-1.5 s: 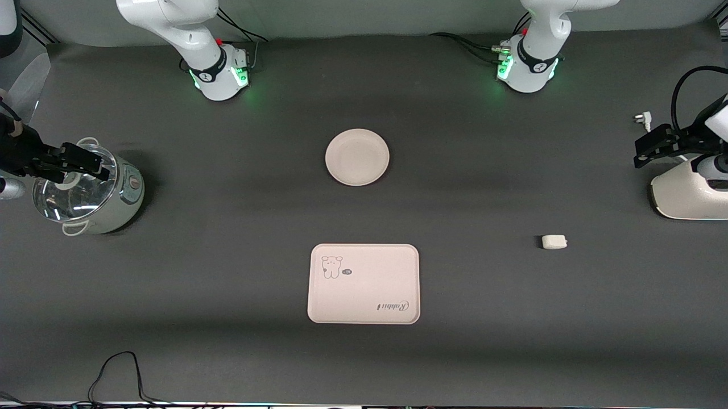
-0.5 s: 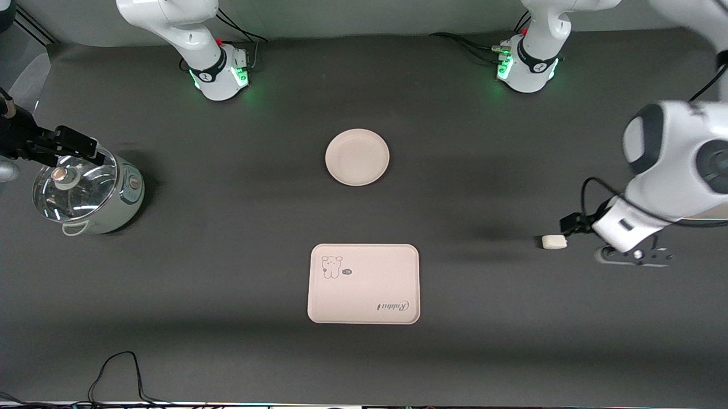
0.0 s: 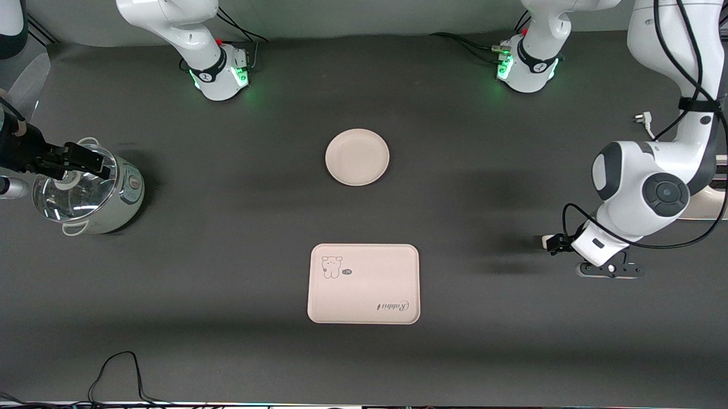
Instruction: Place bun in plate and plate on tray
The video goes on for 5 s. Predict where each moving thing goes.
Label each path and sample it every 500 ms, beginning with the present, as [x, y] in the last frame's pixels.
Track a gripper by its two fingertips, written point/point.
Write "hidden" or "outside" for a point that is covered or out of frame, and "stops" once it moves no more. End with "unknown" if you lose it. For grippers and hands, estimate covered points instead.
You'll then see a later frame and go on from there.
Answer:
robot's left gripper: [553, 252]/[589, 253] [543, 251]/[575, 252] [538, 244]/[568, 244] [549, 247]/[558, 247] [541, 226]/[547, 227] [449, 180]/[455, 181] [358, 159]/[363, 159] [349, 164]/[353, 163] [344, 166]/[361, 164] [342, 164]/[370, 161] [346, 167]/[374, 162]
robot's right gripper: [65, 176]/[106, 175] [80, 184]/[121, 182] [83, 182]/[124, 180] [82, 179]/[123, 174] [83, 175]/[124, 170] [83, 176]/[124, 170] [85, 180]/[126, 175] [90, 184]/[130, 179] [91, 186]/[131, 181] [99, 194]/[138, 185] [101, 195]/[139, 186]

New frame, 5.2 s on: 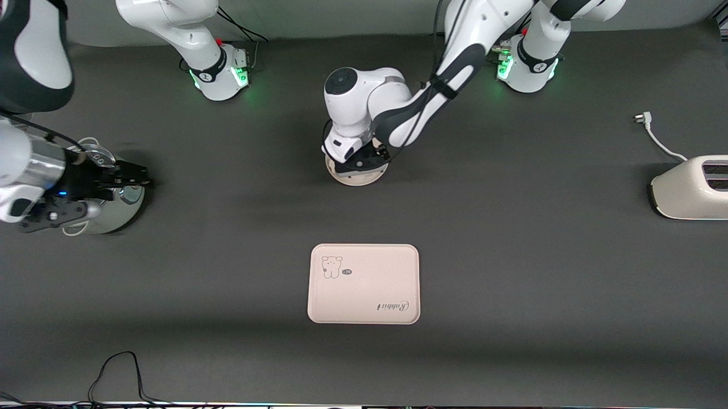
robot's left gripper: [350, 174]/[380, 169] [396, 196]/[432, 189] [524, 212]/[570, 212] [586, 199]/[636, 198] [624, 188]/[677, 193] [629, 185]/[681, 190] stops
robot's right gripper: [115, 195]/[152, 185] [205, 193]/[236, 182] [260, 191]/[288, 182] [278, 184]/[305, 175] [283, 170]/[309, 161] [290, 159]/[316, 149] [307, 149]/[332, 142] [313, 148]/[337, 142] [323, 153]/[345, 149] [331, 154]/[338, 153] [331, 154]/[336, 153]

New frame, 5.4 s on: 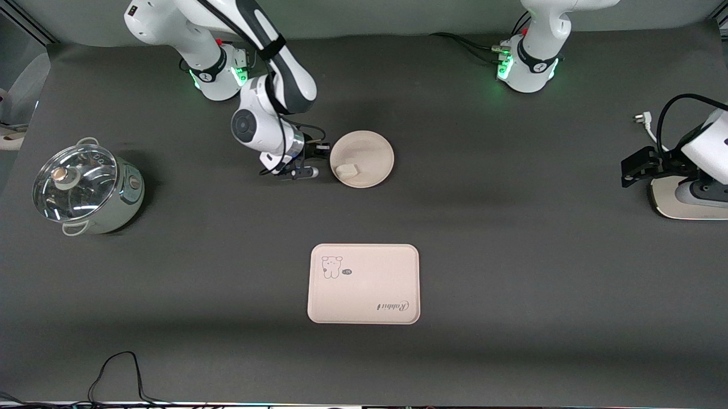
small white bun: [347, 170] [347, 170] [347, 170] [347, 170] [347, 170] [361, 162] [374, 156] [373, 160] [372, 166] [375, 207] [379, 248]
round beige plate: [362, 159] [362, 159] [362, 159] [362, 159] [362, 159] [363, 157] [362, 157] [356, 162] [352, 168] [354, 208] [357, 248]
robot's right gripper: [325, 156]/[325, 156] [321, 155]/[321, 155] [315, 153]/[324, 152] [316, 148]/[340, 146] [322, 150]/[343, 148] [332, 150]/[336, 149] [333, 151]/[334, 151] [326, 158]/[327, 157] [315, 167]/[316, 167] [304, 205]/[305, 205] [315, 253]/[317, 253]

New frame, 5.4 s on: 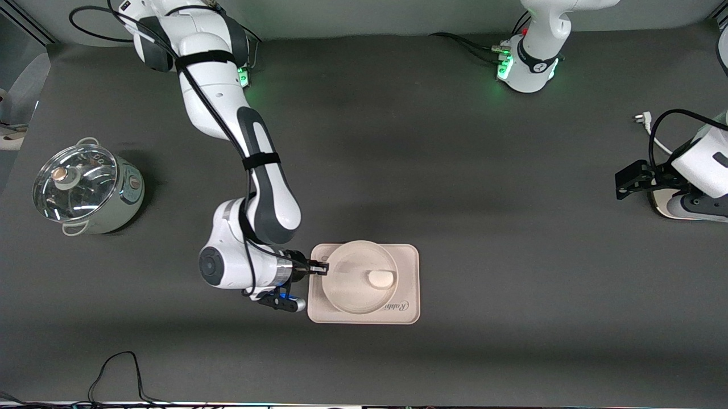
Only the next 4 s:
robot's left gripper: [620, 195]/[673, 200] [620, 195]/[672, 200] [619, 194]/[672, 200] [619, 194]/[671, 200] [619, 195]/[672, 201] [621, 193]/[674, 199] [628, 190]/[683, 196] [633, 183]/[689, 188] [632, 176]/[688, 181]
robot's right gripper: [325, 267]/[326, 267] [333, 271]/[334, 271] [326, 271]/[339, 274] [300, 267]/[327, 271] [236, 233]/[269, 230] [182, 196]/[217, 190] [151, 179]/[189, 172] [119, 167]/[158, 158] [115, 156]/[154, 148]

